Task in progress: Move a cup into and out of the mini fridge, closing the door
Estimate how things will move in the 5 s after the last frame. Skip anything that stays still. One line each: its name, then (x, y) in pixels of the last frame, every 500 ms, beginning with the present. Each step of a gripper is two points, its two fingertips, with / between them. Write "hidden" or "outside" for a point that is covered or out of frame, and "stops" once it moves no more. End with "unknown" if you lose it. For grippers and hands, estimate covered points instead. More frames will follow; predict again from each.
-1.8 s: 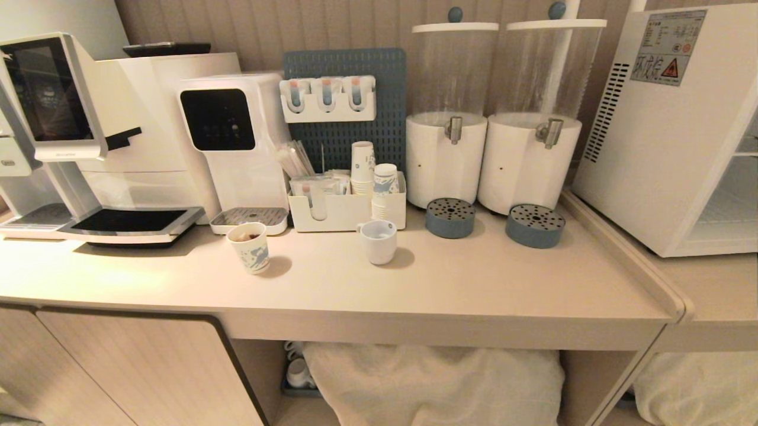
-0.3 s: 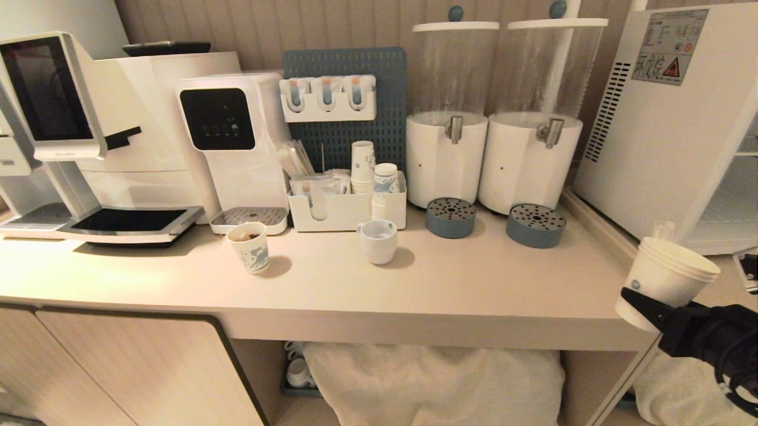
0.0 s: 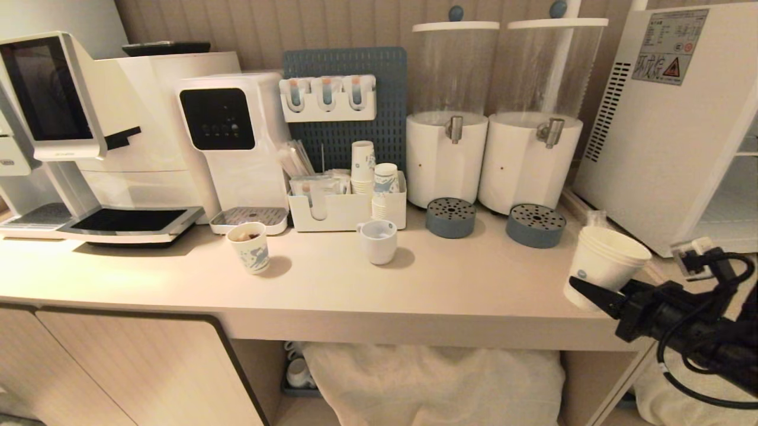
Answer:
white paper cup with blue print: (604, 270) (556, 243) (529, 238) (518, 242) stops
robot's right gripper: (574, 286)/(596, 280) (533, 263)/(555, 257) (515, 253)/(538, 247) (507, 266)/(529, 259) (504, 280)/(537, 269) (517, 267)/(561, 256) (604, 241)/(671, 228) outside outside outside outside

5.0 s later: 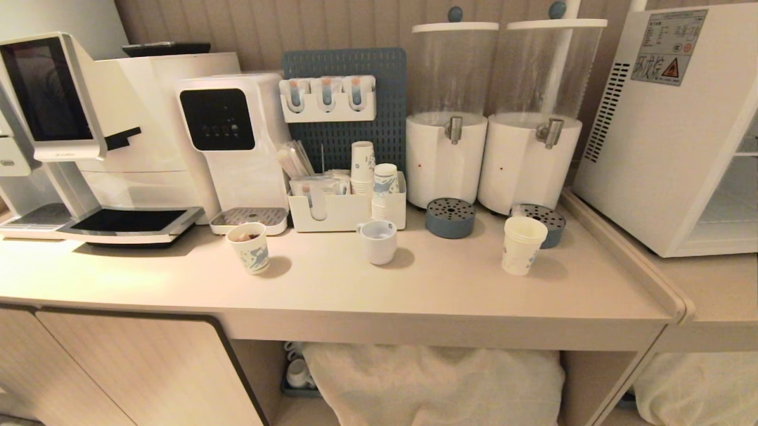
white paper cup with blue print: (522, 245) (522, 245) (520, 243) (513, 234) (503, 230) (476, 231) (436, 232) (390, 233) (347, 229) (314, 219) (280, 217)
mini fridge glass door: hidden hidden hidden hidden hidden hidden (746, 229) (732, 209) (715, 183) (692, 161) (671, 162)

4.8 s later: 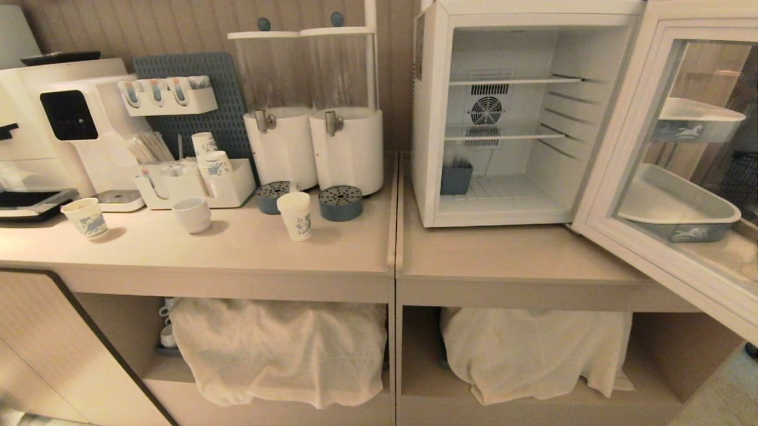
white paper cup with blue print: (295, 217) (258, 217) (220, 217) (200, 218) stops
mini fridge glass door: (680, 161) (658, 164) (637, 167) (625, 169) stops

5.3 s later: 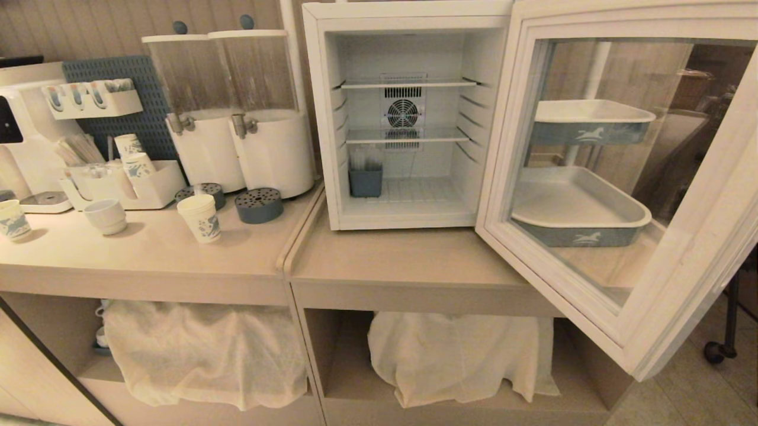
mini fridge glass door: (625, 169) (625, 169) (625, 169) (621, 170) (605, 172) (536, 172) (473, 154) (420, 128) (416, 124) stops
robot's right gripper: outside outside outside (670, 254)/(671, 253) (621, 262)/(621, 262) (553, 196)/(554, 196) (481, 141)/(483, 141) (413, 141)/(414, 141) (403, 165)/(404, 165) (477, 131)/(478, 131) outside

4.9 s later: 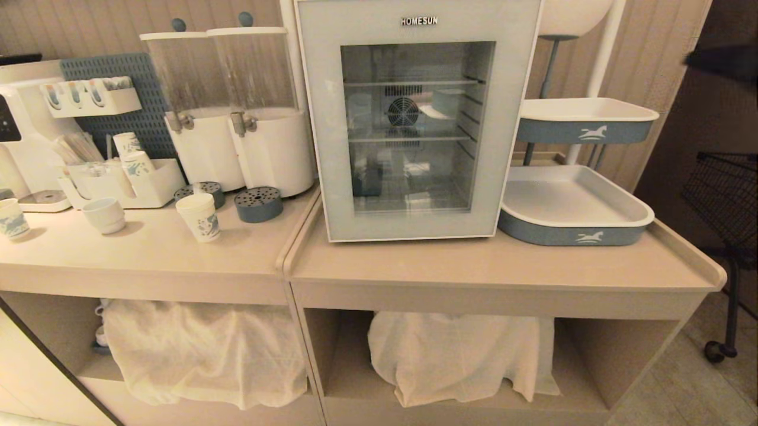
white paper cup with blue print: (200, 218) (200, 218) (200, 218) (200, 218) (200, 218) (200, 218) (202, 218) (204, 219) (241, 218) (282, 217) (323, 216)
mini fridge glass door: (416, 123) (416, 123) (416, 123) (416, 123) (416, 123) (416, 123) (417, 124) (419, 124) (468, 123) (521, 122) (570, 122)
robot's right gripper: (684, 75)/(685, 76) outside outside outside stops

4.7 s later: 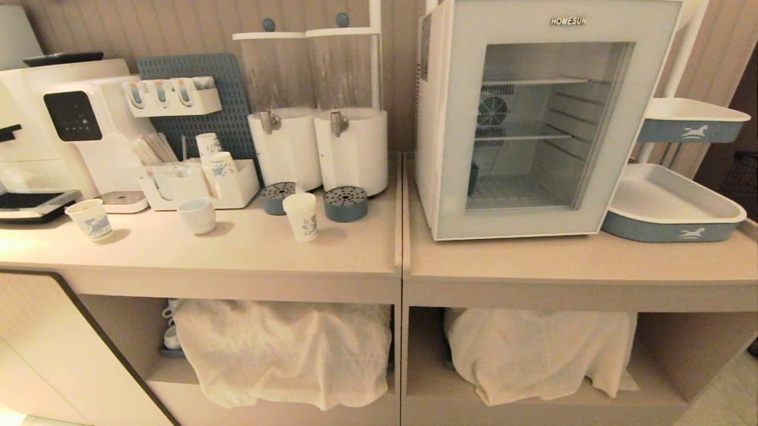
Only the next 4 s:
white paper cup with blue print: (301, 217) (343, 216) (384, 215) (417, 214) (430, 214) (443, 214) (449, 214) stops
mini fridge glass door: (546, 122) (591, 123) (636, 124) (668, 124) (675, 125) (681, 125) stops

